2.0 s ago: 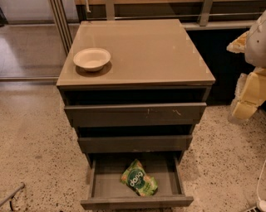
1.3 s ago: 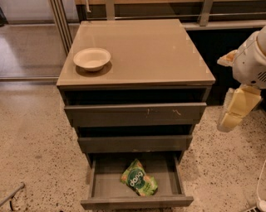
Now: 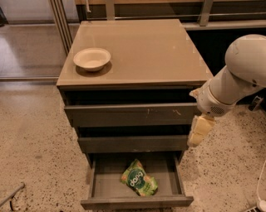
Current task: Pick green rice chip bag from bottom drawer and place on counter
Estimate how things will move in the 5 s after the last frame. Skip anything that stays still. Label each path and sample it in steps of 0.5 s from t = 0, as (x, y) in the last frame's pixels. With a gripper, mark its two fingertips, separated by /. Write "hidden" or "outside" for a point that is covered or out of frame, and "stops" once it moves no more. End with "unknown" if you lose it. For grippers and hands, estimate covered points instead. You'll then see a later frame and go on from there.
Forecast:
robot gripper: (191, 145)/(190, 94) (184, 159)/(186, 113) (173, 174)/(177, 133) (172, 176)/(175, 136) (169, 183)/(171, 146) (165, 189)/(166, 153) (163, 190)/(164, 156) (161, 190)/(164, 157) (155, 188)/(158, 163) (150, 189)/(154, 166) (148, 189)/(152, 166)

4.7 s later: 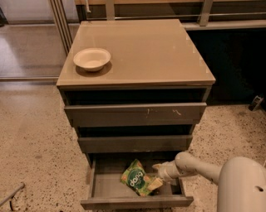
green rice chip bag: (139, 179) (139, 179) (139, 179) (139, 178) (140, 176) (141, 177) (142, 177) (145, 177) (148, 176) (147, 175) (145, 173)
robot gripper: (149, 189)/(153, 166) (147, 189)/(152, 166) (145, 188)/(151, 166) (144, 186)/(148, 171) (144, 183)/(145, 174) (145, 183)/(145, 176) (147, 182)/(146, 175) (150, 181)/(148, 174) (154, 178)/(150, 172) (152, 177)/(149, 172) (150, 176)/(147, 170)

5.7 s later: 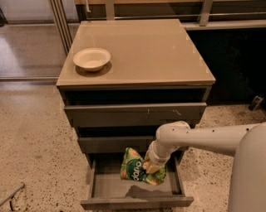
green rice chip bag: (143, 168) (146, 162) (153, 152) (153, 148) (152, 145) (152, 137) (154, 126) (156, 117) (158, 106) (161, 96) (164, 83)
robot gripper: (148, 172)/(145, 166) (151, 166)/(149, 160) (158, 158)/(157, 151) (157, 155)/(157, 148) (157, 152)/(156, 145) (157, 144)/(157, 136) (158, 133)/(158, 125) (160, 124)/(160, 116) (163, 114)/(162, 105) (165, 103)/(165, 93) (168, 89)/(168, 80)

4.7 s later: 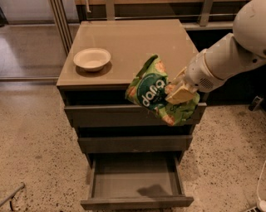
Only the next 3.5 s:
green rice chip bag: (162, 92) (166, 78) (170, 63) (166, 56) (163, 48) (160, 43) stops
robot gripper: (166, 99)/(166, 89) (169, 84)/(169, 75) (172, 69)/(173, 60) (168, 62)/(170, 53) (165, 55)/(166, 47) (162, 51)/(164, 43) stops

